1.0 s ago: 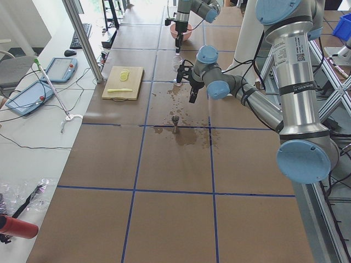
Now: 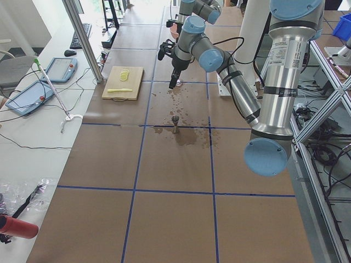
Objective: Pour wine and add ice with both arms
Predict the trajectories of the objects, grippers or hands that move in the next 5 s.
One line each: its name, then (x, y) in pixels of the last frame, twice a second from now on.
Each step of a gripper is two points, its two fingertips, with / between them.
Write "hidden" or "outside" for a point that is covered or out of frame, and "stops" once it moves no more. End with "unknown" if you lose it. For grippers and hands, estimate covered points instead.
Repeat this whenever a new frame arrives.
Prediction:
robot's left gripper: (171, 88)/(175, 76) (159, 92)/(166, 80) (135, 108)/(146, 98) (122, 134)/(134, 122) (126, 166)/(135, 149) (142, 189)/(150, 170) (152, 200)/(157, 180) (151, 205)/(157, 185) (148, 200)/(153, 181) (147, 195)/(151, 176) (147, 195)/(152, 176)
robot's right gripper: (178, 56)/(180, 53) (172, 49)/(176, 46) (160, 36)/(163, 32) (155, 23)/(156, 16) (157, 14)/(156, 8) (163, 7)/(162, 2) (164, 7)/(163, 2) (167, 8)/(166, 3) (169, 8)/(168, 4) (172, 8)/(171, 4) (172, 6)/(173, 2)

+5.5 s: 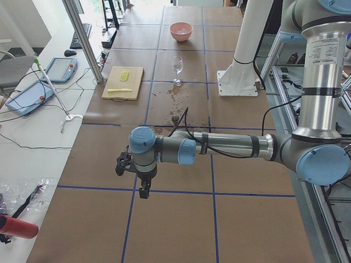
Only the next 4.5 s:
robot's left gripper: (147, 195)/(152, 176) (147, 195)/(152, 175) (147, 195)/(151, 175) (147, 195)/(152, 175) (148, 192)/(152, 172) (148, 191)/(153, 172) (145, 189)/(151, 170) stops

